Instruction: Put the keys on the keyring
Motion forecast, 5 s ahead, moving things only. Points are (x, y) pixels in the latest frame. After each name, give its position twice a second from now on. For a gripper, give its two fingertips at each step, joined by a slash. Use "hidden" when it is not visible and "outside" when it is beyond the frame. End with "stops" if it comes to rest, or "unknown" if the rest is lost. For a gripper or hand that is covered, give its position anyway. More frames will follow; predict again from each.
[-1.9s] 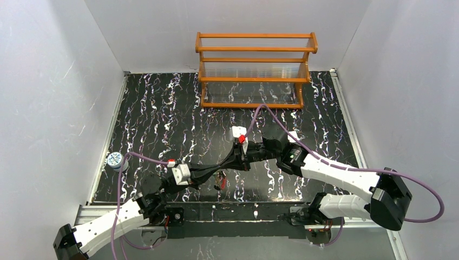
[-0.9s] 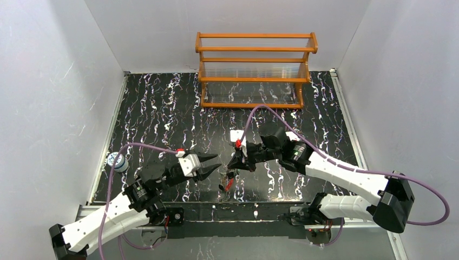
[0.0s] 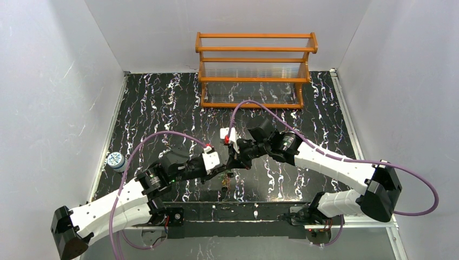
metal keyring with red grip and coloured keys: (225, 180) (225, 178) (225, 177) (229, 176) (226, 171) (227, 171) (230, 173) (226, 175) (226, 177) (225, 176) (223, 176)
robot's left gripper: (226, 167)/(227, 168) (227, 168)/(227, 168) (223, 167)/(223, 167) (223, 165)/(223, 165) (224, 166)/(224, 166) (224, 165)/(224, 165) (219, 154)/(221, 161) (219, 161)/(221, 168) (223, 162)/(224, 166) (226, 164)/(226, 164) (222, 166)/(222, 166)
robot's right gripper: (226, 168)/(226, 168) (226, 169)/(226, 165) (228, 165)/(229, 156) (225, 166)/(225, 157) (225, 166)/(225, 162) (226, 165)/(226, 165) (228, 164)/(228, 164) (228, 163)/(228, 163) (227, 167)/(227, 167) (227, 167)/(227, 167) (227, 166)/(227, 156)

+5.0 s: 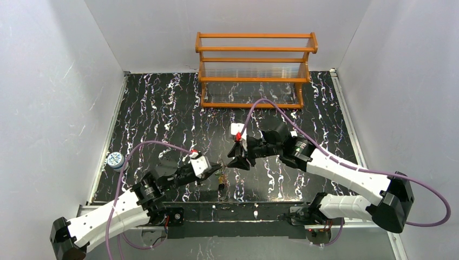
metal keyring with red grip and coloured keys: (222, 177) (224, 174) (224, 173) (224, 173) (224, 173) (225, 174) (225, 176) (227, 176) (228, 177) (230, 179) (231, 181)
robot's right gripper: (227, 166)/(227, 156) (225, 168)/(226, 156) (225, 164)/(225, 162) (226, 163)/(226, 163) (225, 165)/(225, 164) (228, 171)/(229, 156) (226, 167)/(225, 159) (224, 167)/(224, 166) (226, 167)/(226, 167) (230, 165)/(230, 165) (231, 168)/(231, 168)

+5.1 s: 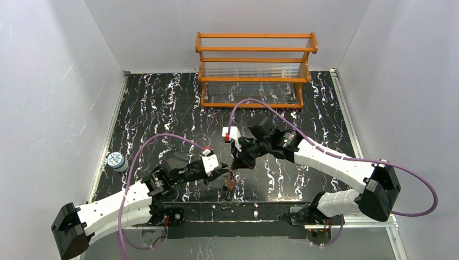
metal keyring with red grip and coloured keys: (231, 181) (231, 180) (229, 177) (230, 173) (229, 166) (226, 170) stops
robot's left gripper: (229, 167)/(230, 169) (230, 168)/(230, 168) (226, 168)/(226, 168) (230, 164)/(230, 164) (235, 156)/(235, 156) (221, 154)/(229, 165) (213, 146)/(228, 160) (179, 135)/(198, 139) (164, 142)/(182, 143) (164, 134)/(182, 134) (167, 134)/(184, 135)
robot's right gripper: (231, 168)/(231, 168) (231, 169)/(232, 167) (228, 171)/(230, 153) (229, 172)/(232, 150) (231, 164)/(237, 143) (230, 165)/(236, 145) (236, 152)/(244, 138) (258, 136)/(275, 132) (279, 132)/(299, 130) (291, 126)/(311, 128) (292, 129)/(312, 129)

